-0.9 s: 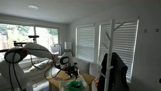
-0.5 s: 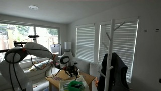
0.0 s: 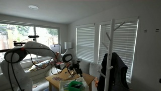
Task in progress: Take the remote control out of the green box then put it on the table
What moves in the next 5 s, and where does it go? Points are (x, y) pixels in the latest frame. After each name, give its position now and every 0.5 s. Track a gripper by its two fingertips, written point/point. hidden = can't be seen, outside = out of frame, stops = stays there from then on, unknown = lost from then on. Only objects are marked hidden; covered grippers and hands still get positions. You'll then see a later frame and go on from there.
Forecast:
black remote control: (76, 86) (76, 86) (76, 86) (76, 86) (76, 86) (77, 86) (76, 85) (77, 81) (74, 75) (71, 75) (66, 74)
gripper: (82, 77)/(78, 74) (80, 83)/(79, 79) (79, 84)/(79, 80) (79, 84)/(80, 80) (80, 86)/(81, 81) (80, 87)/(82, 83) (81, 86)/(82, 84) (82, 81)/(82, 80) (79, 74)/(79, 74) (75, 75)/(75, 74) (72, 74)/(72, 73)

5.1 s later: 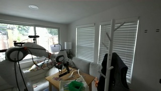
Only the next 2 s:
black remote control: (64, 74) (61, 75) (62, 75) (64, 75) (63, 76)
gripper: (69, 73)/(69, 72) (65, 72)/(64, 72) (66, 73)/(65, 73) (66, 73)/(65, 73) (66, 74)/(64, 75)

